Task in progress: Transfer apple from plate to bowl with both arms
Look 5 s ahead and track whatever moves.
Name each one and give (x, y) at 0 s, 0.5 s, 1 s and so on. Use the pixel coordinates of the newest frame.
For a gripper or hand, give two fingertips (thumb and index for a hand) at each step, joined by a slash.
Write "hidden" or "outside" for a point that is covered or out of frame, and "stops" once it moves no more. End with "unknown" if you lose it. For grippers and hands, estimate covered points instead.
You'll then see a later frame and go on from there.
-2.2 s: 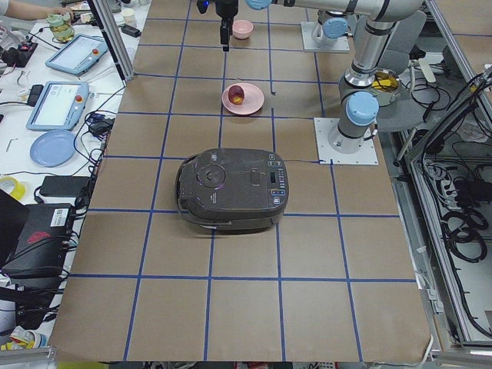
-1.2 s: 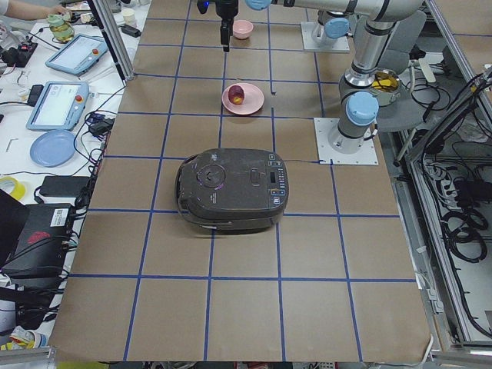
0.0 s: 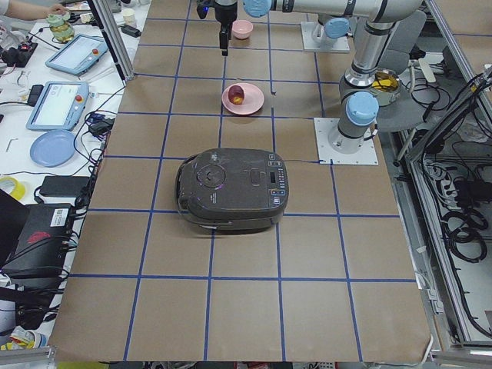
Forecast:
robot's left gripper: (225, 57)/(228, 43) (225, 57)/(228, 43) (225, 57)/(228, 43) (226, 57)/(229, 43) (226, 57)/(228, 43) (226, 57)/(228, 43) (226, 58)/(229, 43) (224, 64)/(227, 49) (228, 87)/(229, 73) (232, 94)/(233, 80) (234, 98)/(235, 84)

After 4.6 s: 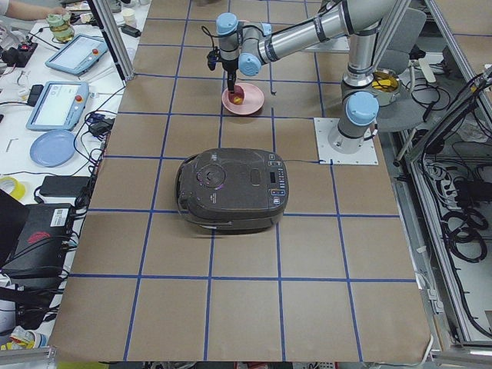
red apple: (236, 95) (236, 95) (236, 95) (232, 88) (225, 74) (223, 61) (223, 54) stops
robot's left gripper: (233, 95)/(234, 80) (234, 99)/(235, 85) (236, 102)/(237, 90) (235, 103)/(237, 93) (227, 88)/(228, 78) (221, 68)/(222, 59) (224, 63)/(225, 53) stops
robot's right gripper: outside outside outside outside outside outside outside outside outside (238, 18)/(240, 11) (241, 29)/(242, 25)

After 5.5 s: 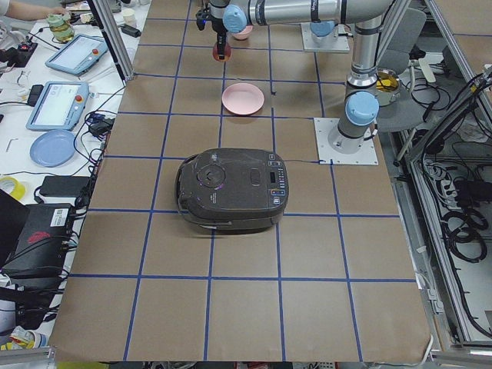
red apple: (221, 52) (221, 52) (221, 52) (221, 52) (223, 52) (225, 52) (227, 52) (228, 52) (229, 52) (231, 53) (235, 54)
small pink bowl: (242, 29) (242, 38) (242, 46) (241, 55) (241, 57) stops
human hand: (65, 15)/(71, 17) (64, 15)/(71, 15) (63, 14)/(71, 13) (62, 13)/(71, 12) (67, 13)/(76, 13) (72, 13)/(80, 14) (77, 12)/(85, 15) stops
robot's left gripper: (222, 61)/(223, 51) (222, 62)/(223, 52) (222, 63)/(223, 53) (222, 62)/(222, 52) (222, 62)/(223, 52) (222, 62)/(223, 52) (227, 62)/(227, 51) (231, 63)/(230, 53) (231, 62)/(230, 52) (231, 61)/(229, 50) (236, 62)/(234, 52)
robot's right gripper: (242, 29)/(242, 28) (239, 28)/(239, 28) (237, 43)/(237, 43) (241, 53)/(241, 53) (236, 52)/(237, 48) (232, 44)/(234, 36) (232, 39)/(234, 31) (231, 37)/(233, 29) (230, 32)/(232, 23) (225, 10)/(229, 1) outside

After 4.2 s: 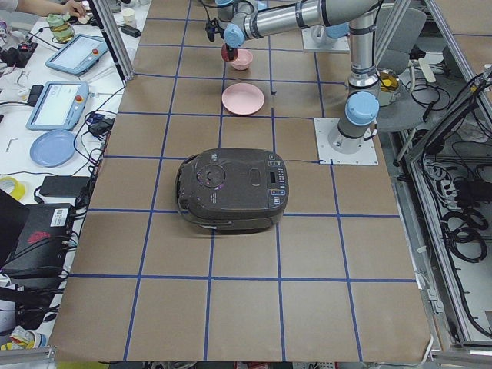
red apple: (229, 52) (232, 53) (236, 55) (239, 56) stops
human hand: (75, 14)/(84, 16) (75, 15)/(84, 17) (75, 15)/(83, 18) (74, 16)/(83, 19) (73, 16)/(83, 18) (75, 18)/(87, 16) (72, 20)/(87, 15) (52, 21)/(65, 18) (32, 22)/(44, 20) (21, 22)/(32, 22) outside
robot's left gripper: (231, 62)/(229, 51) (233, 61)/(230, 50) (237, 62)/(235, 52) (238, 63)/(236, 53) (237, 63)/(234, 50) (236, 62)/(234, 48) (228, 55)/(228, 40) (218, 51)/(219, 35) (218, 50)/(218, 34) (218, 56)/(220, 41) (221, 61)/(222, 47)
robot's right gripper: (229, 27)/(231, 19) outside outside outside outside outside outside outside outside outside outside

